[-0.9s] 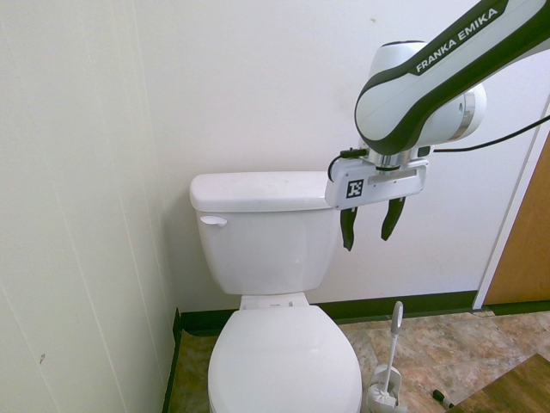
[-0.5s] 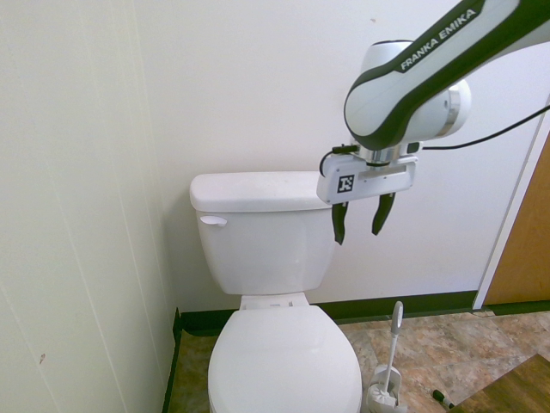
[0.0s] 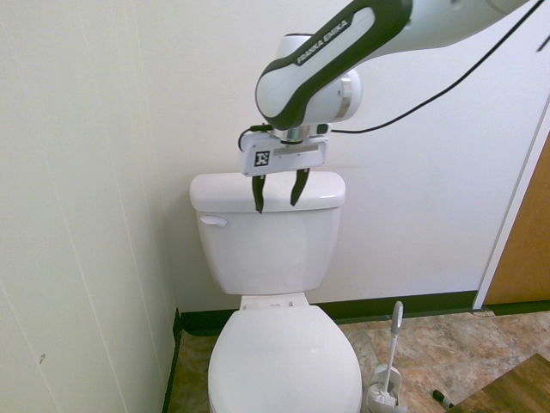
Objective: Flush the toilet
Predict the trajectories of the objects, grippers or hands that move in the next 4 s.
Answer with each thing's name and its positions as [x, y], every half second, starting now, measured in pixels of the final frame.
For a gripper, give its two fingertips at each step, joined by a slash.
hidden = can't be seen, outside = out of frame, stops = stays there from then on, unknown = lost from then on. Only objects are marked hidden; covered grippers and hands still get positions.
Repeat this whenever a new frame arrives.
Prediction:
robot gripper: [260, 213]/[293, 205] [220, 215]/[252, 207] [206, 215]/[234, 208] [205, 214]/[227, 209] [205, 213]/[220, 209] [208, 215]/[216, 213] [211, 220]/[213, 219] [209, 230]/[211, 229] [212, 224]/[215, 224]

